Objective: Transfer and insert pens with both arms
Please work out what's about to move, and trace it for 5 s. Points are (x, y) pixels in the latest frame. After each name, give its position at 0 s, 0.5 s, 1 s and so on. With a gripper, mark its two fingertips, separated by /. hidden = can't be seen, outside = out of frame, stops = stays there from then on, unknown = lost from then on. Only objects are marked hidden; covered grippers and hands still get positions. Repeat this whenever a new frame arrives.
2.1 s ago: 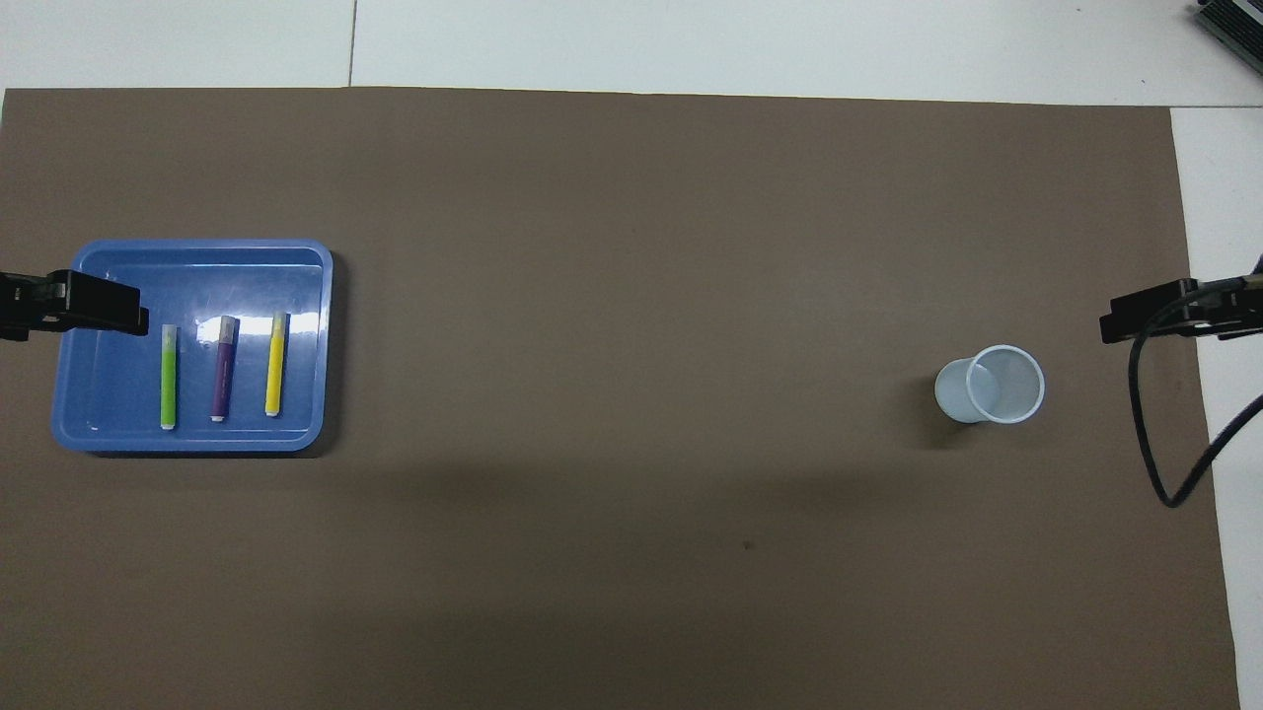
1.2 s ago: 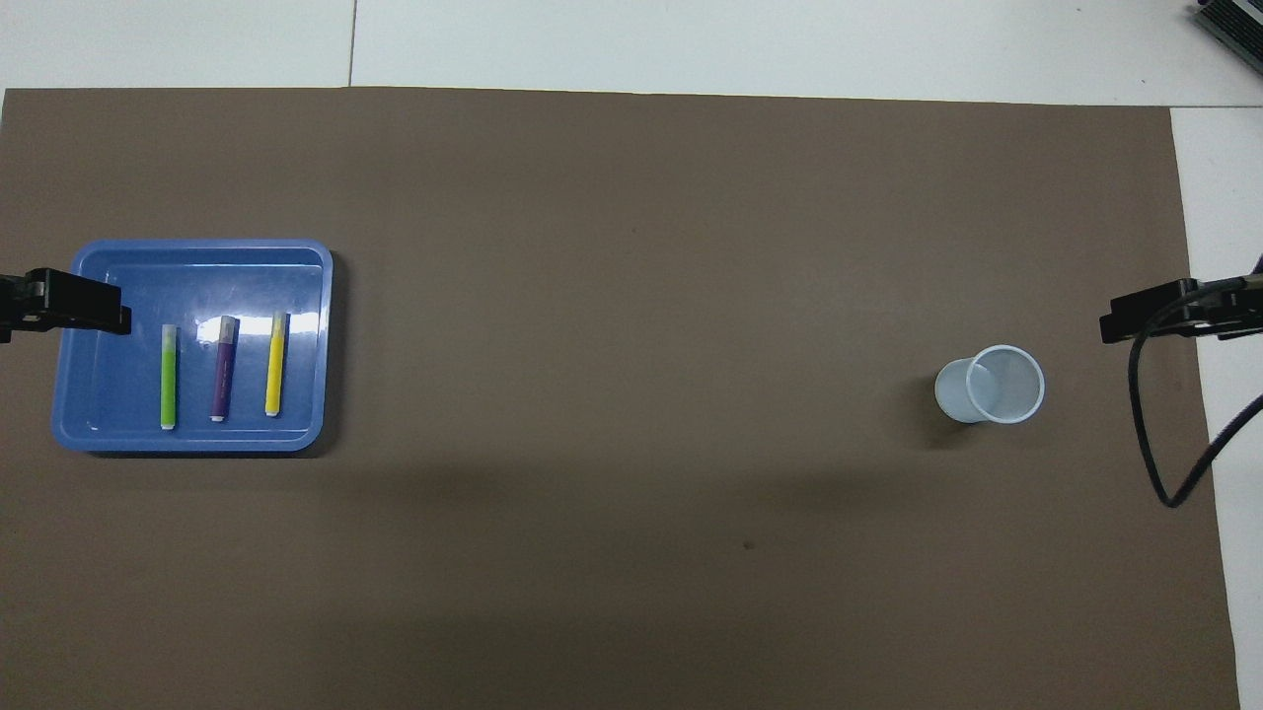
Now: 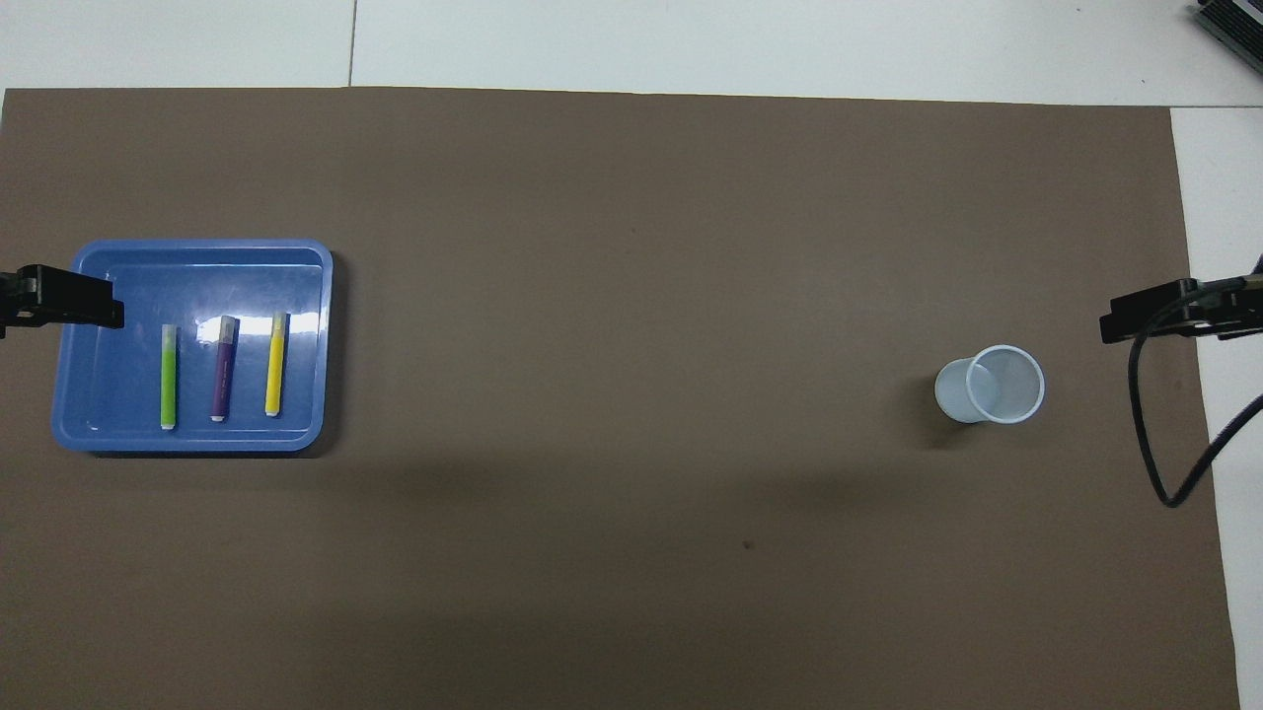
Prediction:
robot's left gripper: (110, 313)/outside (141, 328)/(36, 338) (189, 349)/(93, 357) (237, 353)/(150, 358) (267, 339)/(188, 344) (290, 340)/(216, 345) (308, 339)/(239, 342) (303, 344)/(247, 347) (294, 343)/(256, 344) (283, 342)/(271, 342) (283, 342)/(270, 342)
robot's right gripper: (1220, 327)/(1111, 330) (1220, 327)/(1111, 330) (1220, 327)/(1111, 330) (1220, 327)/(1111, 330) (1220, 327)/(1111, 330) (1220, 327)/(1111, 330) (1220, 327)/(1111, 330) (1220, 327)/(1111, 330) (1220, 327)/(1111, 330) (1211, 326)/(1102, 330) (1186, 325)/(1078, 333)

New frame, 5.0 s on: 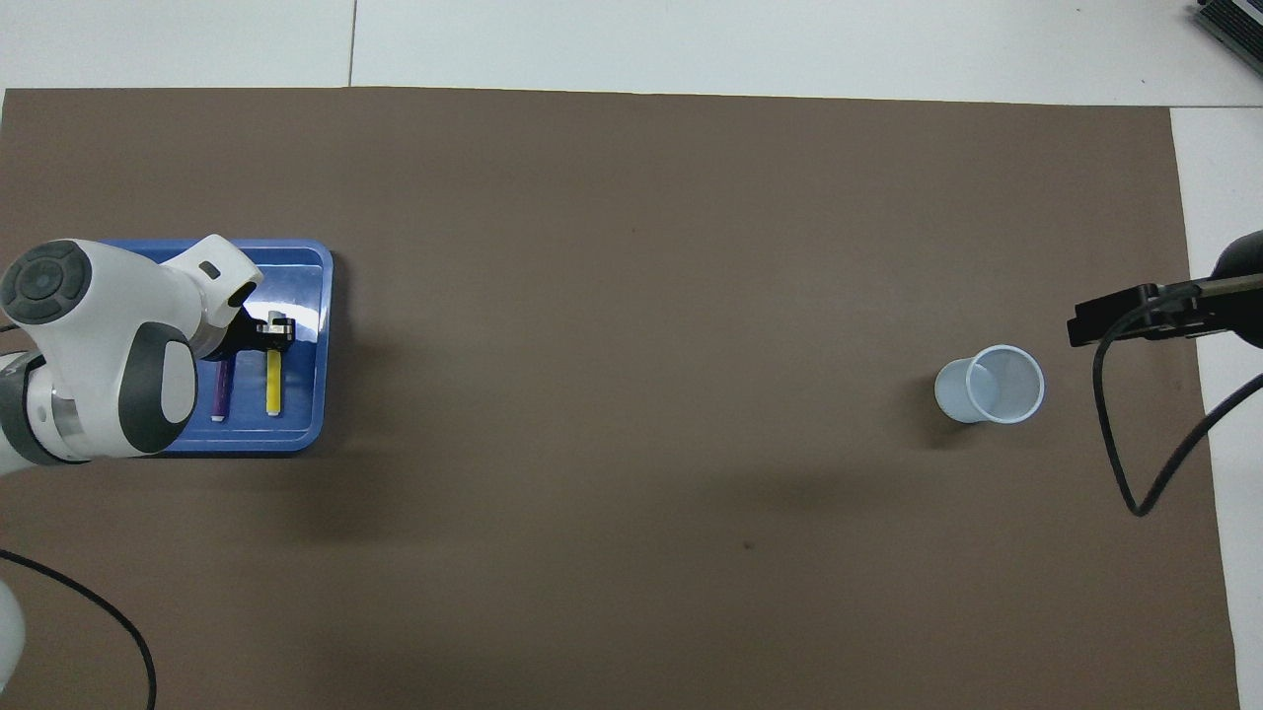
yellow pen: (274, 363) (266, 356) (244, 328) (278, 297) (333, 293) (401, 304) (464, 324) (483, 336) stops
robot's left gripper: (283, 342)/(271, 342) (264, 324)/(250, 326) (241, 290)/(228, 297) (253, 265)/(245, 279) (321, 270)/(318, 287) (407, 295)/(405, 313) (461, 318)/(460, 337) (459, 323)/(458, 342) stops
robot's right gripper: (1186, 325)/(1078, 333) (1174, 323)/(1066, 335) (1104, 315)/(1004, 321) (1013, 316)/(918, 307) (945, 312)/(859, 284) (844, 315)/(769, 263) (742, 324)/(679, 250) (646, 359)/(575, 297) (582, 368)/(512, 303) (563, 369)/(504, 317) (554, 351)/(509, 310)

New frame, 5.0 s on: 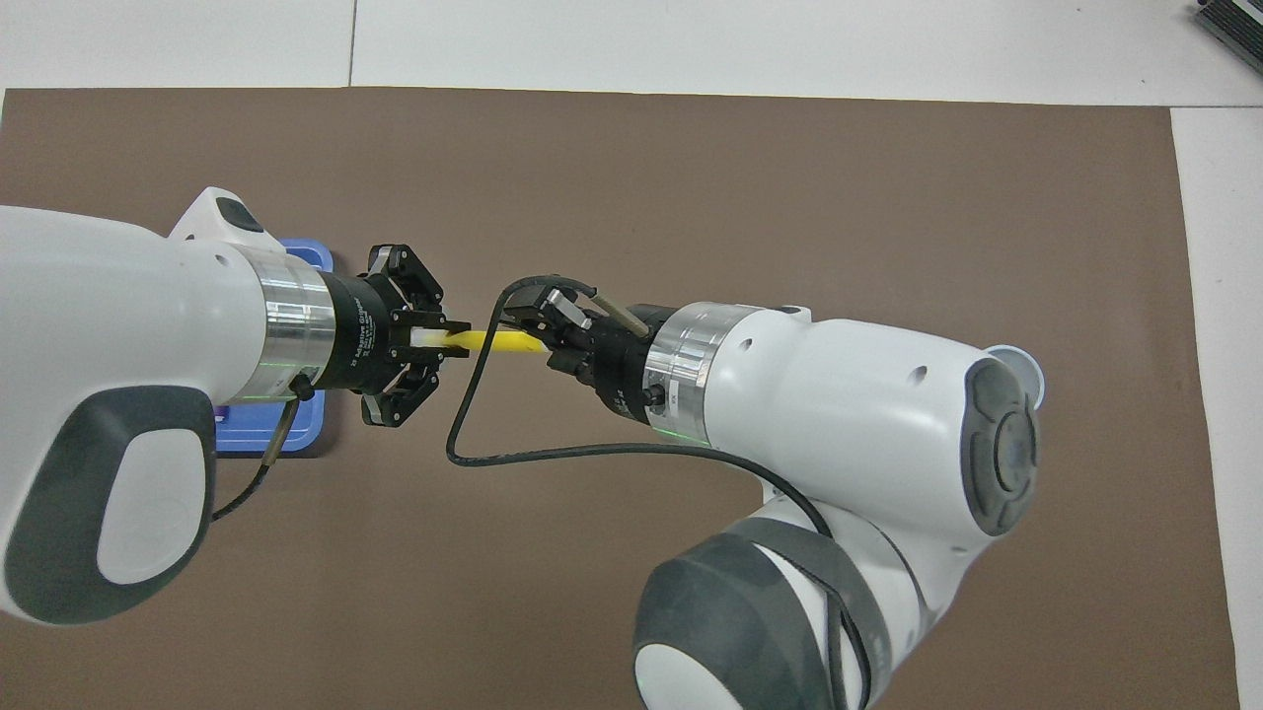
yellow pen: (481, 339) (481, 343) (481, 343) (477, 342) (478, 342) (480, 343) (480, 343) (478, 343) (487, 338) (578, 336) (748, 347)
robot's left gripper: (458, 328)/(457, 346) (458, 331)/(457, 349) (458, 331)/(457, 350) (455, 330)/(454, 349) (456, 331)/(455, 350) (458, 332)/(457, 351) (457, 332)/(457, 351) (456, 331)/(456, 350) (457, 330)/(457, 352) (453, 294)/(447, 389) (416, 341)/(368, 423)
robot's right gripper: (554, 352)/(509, 311) (550, 350)/(506, 309) (543, 347)/(508, 315) (537, 341)/(514, 321) (534, 350)/(501, 321) (521, 365)/(483, 332) (526, 361)/(487, 328) (511, 351)/(494, 337) (514, 349)/(497, 335) (556, 336)/(539, 324) (755, 337)/(737, 335)

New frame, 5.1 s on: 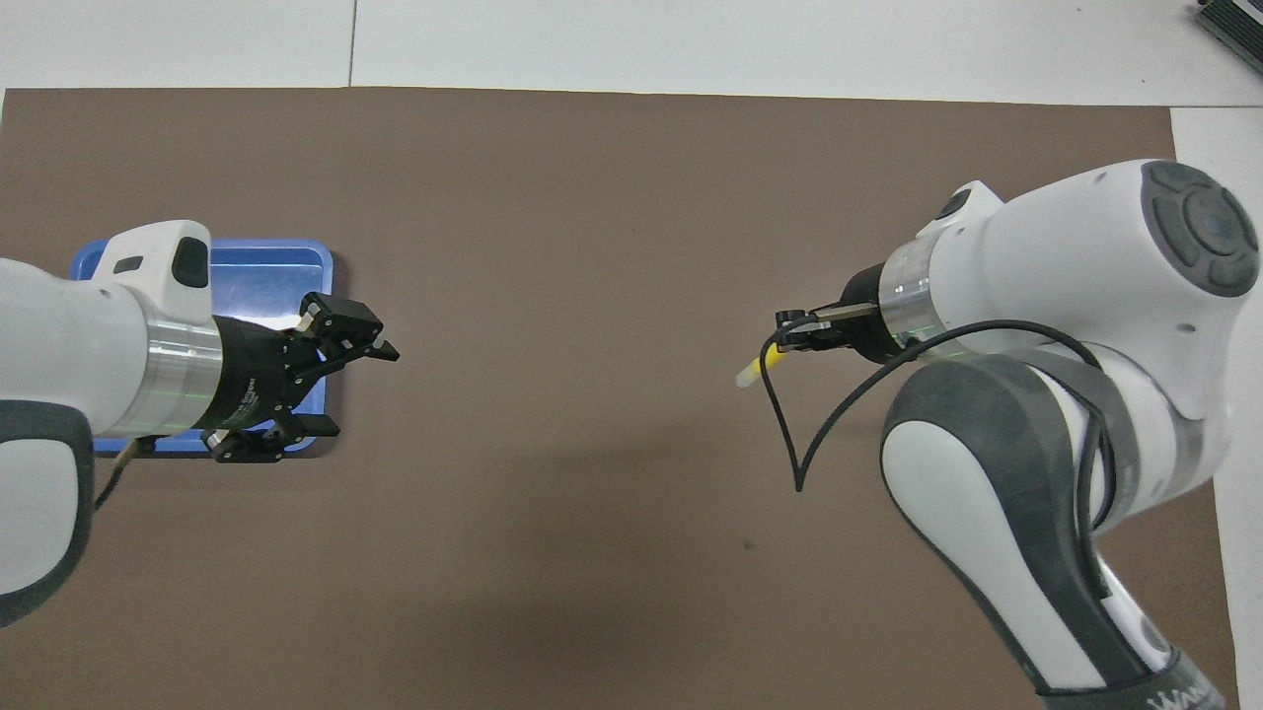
yellow pen: (783, 349) (927, 369) (1019, 371) (1032, 369) (1019, 380) (999, 394) (997, 392) (997, 392) (997, 392) (997, 392) hidden
purple pen: hidden (223, 369) (223, 369) (223, 369) (223, 369) (223, 369) (221, 369) (218, 369) (222, 369) (230, 351) (275, 329)
robot's left gripper: (388, 350)/(336, 421) (276, 378)/(208, 411) (259, 369)/(193, 390) (244, 347)/(180, 362) (249, 339)/(189, 351) (256, 343)/(202, 353) (245, 346)/(201, 354) (223, 349)/(212, 351) (232, 349)/(220, 352) (236, 324)/(224, 330) (262, 308)/(254, 320)
robot's right gripper: (802, 341)/(783, 342) (935, 351)/(917, 360) (1035, 351)/(1020, 363) (1042, 353)/(1027, 365) (1047, 354)/(1029, 368) (1071, 335)/(1006, 384) (1041, 347)/(973, 385) (982, 360)/(910, 385) (958, 370)/(886, 378) (914, 381)/(845, 374) (835, 378)/(769, 356)

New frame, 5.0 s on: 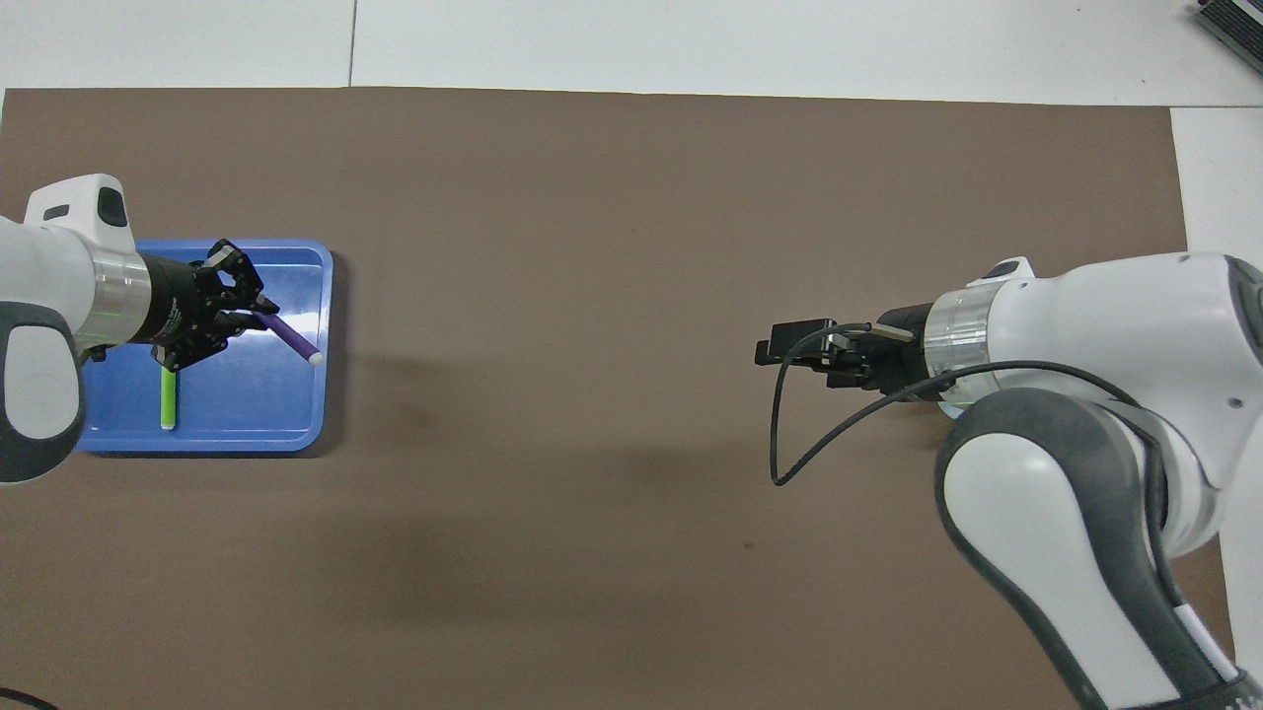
purple pen: (278, 327) (294, 312) (303, 314) (415, 366) (448, 381) (448, 381) (446, 383) (446, 383) (446, 385) (455, 382) (498, 377)
robot's left gripper: (266, 307)/(258, 319) (295, 299)/(292, 315) (366, 328)/(365, 345) (408, 357)/(408, 375) (432, 369)/(432, 387) (432, 369)/(432, 387) (430, 370)/(430, 388) (431, 372)/(431, 390) (432, 373)/(432, 391) (432, 373)/(432, 391) (425, 340)/(421, 424)
robot's right gripper: (829, 377)/(763, 356) (736, 370)/(675, 331) (653, 371)/(594, 323) (572, 398)/(507, 350) (547, 402)/(479, 351) (519, 417)/(453, 373) (500, 400)/(469, 379) (496, 394)/(472, 378) (487, 387)/(473, 378) (488, 387)/(473, 377) (502, 380)/(488, 371)

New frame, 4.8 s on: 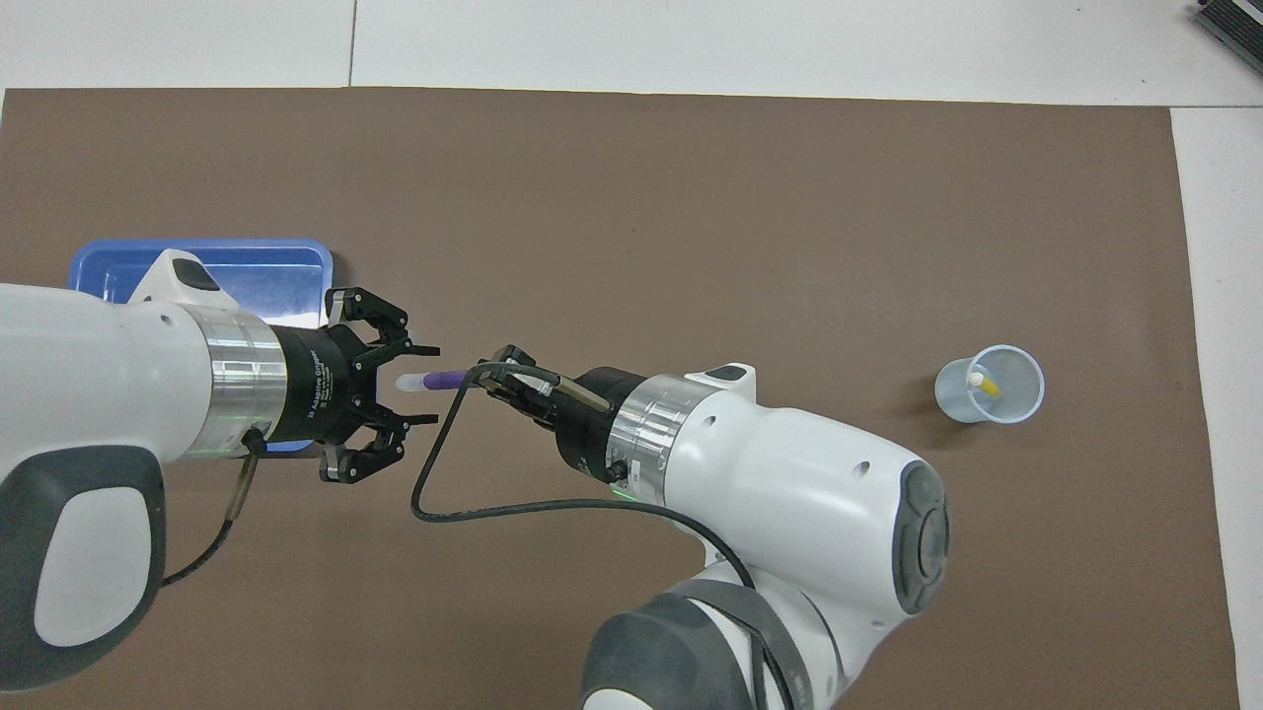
purple pen: (464, 379) (563, 373) (687, 371) (993, 366) (1029, 359) (1033, 361) (1021, 361) (995, 381) (995, 383) hidden hidden
robot's left gripper: (428, 355)/(427, 409) (420, 350)/(388, 446) (303, 384)/(236, 448) (200, 401)/(128, 423) (190, 379)/(121, 391) (194, 360)/(130, 368) (190, 357)/(126, 359) (185, 354)/(123, 354) (183, 349)/(140, 349) (169, 344)/(156, 345) (173, 342)/(160, 344)
robot's right gripper: (493, 383)/(479, 373) (583, 373)/(568, 366) (797, 364)/(782, 365) (1002, 353)/(987, 363) (1045, 332)/(1033, 345) (1052, 337)/(1040, 349) (1037, 344)/(1025, 357) (1065, 331)/(1013, 380) (1051, 327)/(989, 379) (1009, 333)/(944, 374) (982, 341)/(914, 369)

